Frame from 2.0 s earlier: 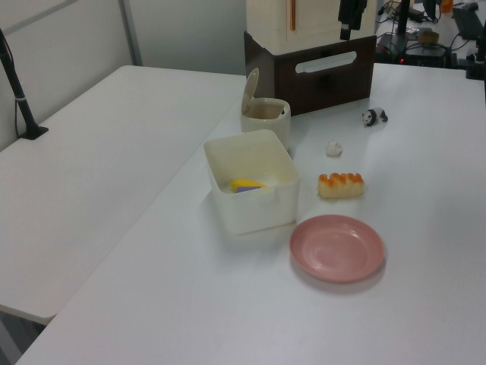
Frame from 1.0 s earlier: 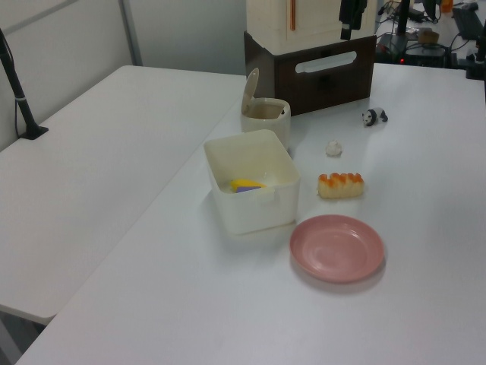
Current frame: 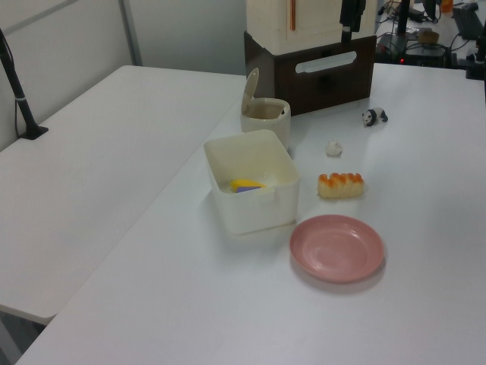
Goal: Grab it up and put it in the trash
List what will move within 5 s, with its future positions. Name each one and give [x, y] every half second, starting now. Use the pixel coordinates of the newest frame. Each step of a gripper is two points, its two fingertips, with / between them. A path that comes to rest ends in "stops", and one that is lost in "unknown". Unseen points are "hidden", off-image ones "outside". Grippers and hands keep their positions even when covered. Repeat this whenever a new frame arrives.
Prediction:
white crumpled paper ball: [334, 148] [334, 148] [334, 148] [334, 148] [334, 148] [334, 148] [334, 148] [334, 148] [335, 145] [325, 130] [311, 100]
gripper: [354, 32]/[346, 42] [353, 35]/[345, 45] [351, 40]/[343, 50] [348, 60]/[340, 73] [327, 87]/[320, 106] [328, 115]/[322, 137] [335, 125]/[332, 148] [338, 130]/[335, 151] [338, 139]/[337, 146] [332, 139]/[332, 140] [316, 99]/[316, 100]

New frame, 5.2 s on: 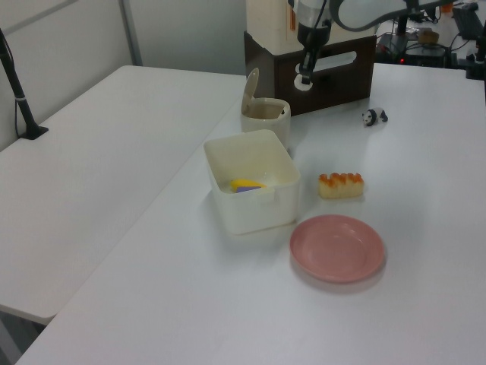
white crumpled paper ball: [303, 82] [286, 90] [279, 90] hidden hidden hidden hidden hidden hidden hidden hidden
gripper: [307, 82]/[306, 83] [289, 90]/[289, 91] [281, 92]/[279, 95] [283, 92]/[272, 104] [310, 83]/[304, 99] [336, 40]/[330, 54] [342, 37]/[333, 49] [345, 28]/[332, 39] [344, 32]/[331, 42] [347, 32]/[335, 43] [349, 38]/[337, 50]

